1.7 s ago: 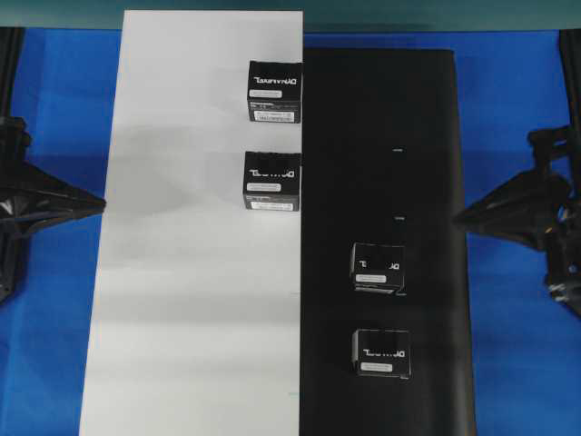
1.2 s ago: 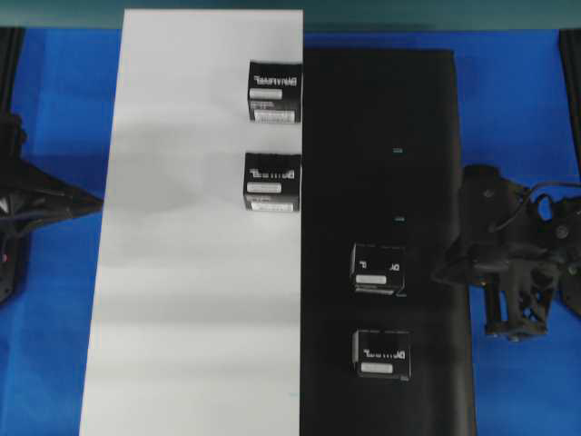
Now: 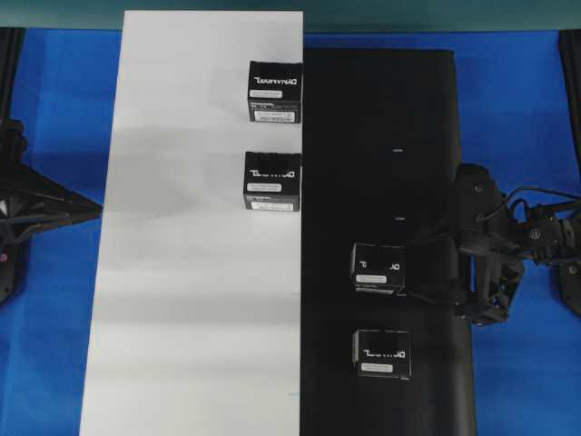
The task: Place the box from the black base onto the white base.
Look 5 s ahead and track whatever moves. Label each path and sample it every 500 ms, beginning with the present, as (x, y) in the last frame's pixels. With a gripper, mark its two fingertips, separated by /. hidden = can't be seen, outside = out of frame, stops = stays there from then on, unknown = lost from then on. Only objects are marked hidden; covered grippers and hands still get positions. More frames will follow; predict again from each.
black Dynamixel box: (378, 269) (378, 269) (376, 270) (375, 270) (375, 267) (345, 267) (314, 268) (290, 270) (274, 273) (269, 267) (268, 265)
robot's right gripper: (414, 300)/(415, 237) (402, 305)/(402, 242) (377, 309)/(376, 247) (372, 307)/(372, 247) (376, 294)/(376, 254) (357, 286)/(358, 243) (315, 300)/(317, 254) (282, 301)/(283, 254) (272, 304)/(274, 258) (268, 295)/(271, 250) (267, 294)/(270, 249)

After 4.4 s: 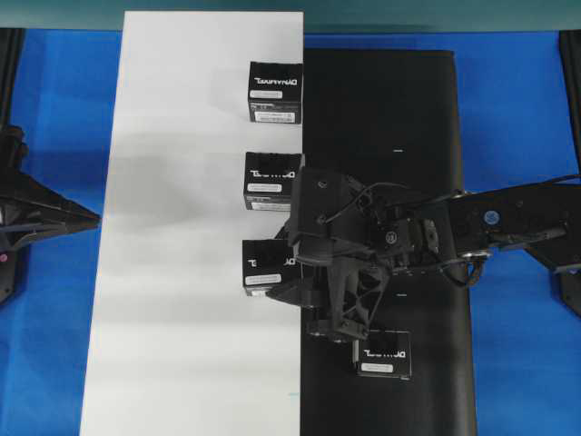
robot's left gripper: (87, 222)/(87, 222) (87, 222)/(87, 222) (87, 222)/(87, 222) (87, 224)/(87, 224) (89, 227)/(89, 227) (95, 230)/(95, 230) stops
robot's right gripper: (269, 297)/(272, 252) (266, 294)/(269, 249) (266, 309)/(272, 237) (274, 306)/(279, 233) (315, 299)/(317, 224) (359, 293)/(359, 217) (399, 288)/(395, 210) (416, 285)/(411, 208) (418, 287)/(413, 210) (419, 290)/(413, 213) (420, 293)/(414, 217)

